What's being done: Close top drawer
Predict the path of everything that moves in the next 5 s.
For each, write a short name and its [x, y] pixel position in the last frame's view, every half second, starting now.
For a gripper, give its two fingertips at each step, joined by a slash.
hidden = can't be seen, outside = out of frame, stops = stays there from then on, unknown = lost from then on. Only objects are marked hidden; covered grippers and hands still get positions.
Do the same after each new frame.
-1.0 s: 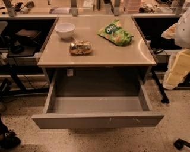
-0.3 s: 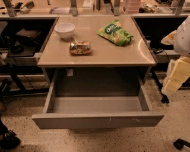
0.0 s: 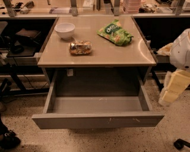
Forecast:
gray top drawer: [98, 99] [98, 99] [98, 99] [98, 99] [98, 99] [98, 99] [98, 97] [98, 95] [98, 90] [98, 90] [98, 89]
robot gripper with yellow fingers: [157, 52]/[162, 104] [155, 57]/[161, 108] [154, 60]/[159, 113] [148, 77]/[154, 132] [142, 103]/[148, 151] [144, 122]/[149, 151] [143, 124]/[147, 151] [141, 117]/[145, 151] [136, 110]/[140, 151] [134, 108]/[138, 150] [130, 106]/[134, 146]

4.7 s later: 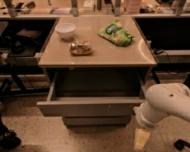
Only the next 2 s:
gray top drawer: [98, 90] [97, 88] [97, 85] [97, 83] [97, 81]
robot gripper with yellow fingers: [134, 108]/[137, 149] [128, 105]/[132, 144] [121, 100]/[126, 139] [116, 96]/[121, 133] [116, 94]/[120, 129]

